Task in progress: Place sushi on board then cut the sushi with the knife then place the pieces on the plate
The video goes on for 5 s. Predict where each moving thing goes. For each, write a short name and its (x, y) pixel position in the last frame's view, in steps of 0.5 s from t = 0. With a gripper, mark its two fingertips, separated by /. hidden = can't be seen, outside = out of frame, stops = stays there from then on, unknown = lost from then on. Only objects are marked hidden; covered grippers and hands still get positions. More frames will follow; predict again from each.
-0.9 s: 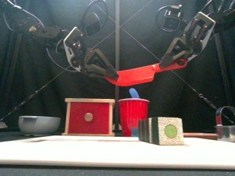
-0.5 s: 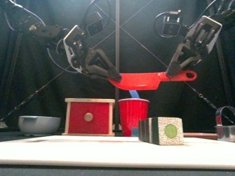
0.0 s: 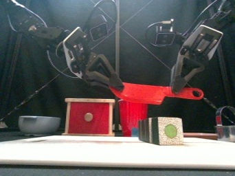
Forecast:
red plastic knife: (155, 93) (154, 101) (155, 106) (156, 110) (157, 120) (157, 123) (154, 114) (154, 108) (158, 104) (161, 105) (162, 115)
left gripper: (122, 90)/(119, 89) (121, 100)/(118, 99) (122, 104)/(118, 103) (122, 108)/(119, 107) (121, 119)/(118, 118) (121, 122)/(118, 121) (121, 114)/(118, 113) (122, 108)/(119, 107) (124, 104)/(120, 103) (125, 104)/(121, 103) (125, 114)/(121, 113)
right gripper: (176, 93)/(173, 90) (176, 100)/(173, 98) (177, 104)/(174, 102) (178, 108)/(176, 106) (179, 118)/(176, 116) (178, 121)/(175, 118) (175, 112)/(172, 110) (175, 105)/(173, 103) (182, 102)/(179, 100) (186, 103)/(182, 100) (187, 113)/(184, 111)

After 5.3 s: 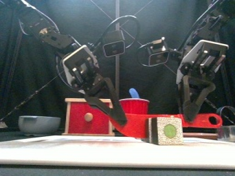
red plastic knife: (163, 124) (166, 126) (165, 110) (167, 99) (171, 100) (171, 101) (170, 101) (171, 106) (176, 121) (184, 123) (187, 95)
sushi piece with green centre: (167, 131) (170, 131) (172, 131) (172, 131) (172, 131) (172, 131) (173, 131) (172, 131) (174, 131) (180, 132) (183, 132)
left gripper: (125, 124)/(121, 122) (125, 126)/(121, 124) (126, 112)/(122, 110) (128, 103)/(124, 102) (132, 104)/(127, 103) (131, 105)/(127, 104) (130, 104)/(126, 103) (131, 110)/(126, 108) (129, 124)/(125, 122) (130, 124)/(126, 122) (134, 97)/(130, 96)
right gripper: (189, 122)/(185, 119) (193, 124)/(189, 121) (192, 106)/(188, 104) (195, 94)/(191, 92) (202, 95)/(197, 92) (202, 97)/(197, 94) (201, 95)/(196, 93) (201, 100)/(196, 98) (206, 117)/(200, 114) (217, 118)/(210, 116) (216, 89)/(209, 87)

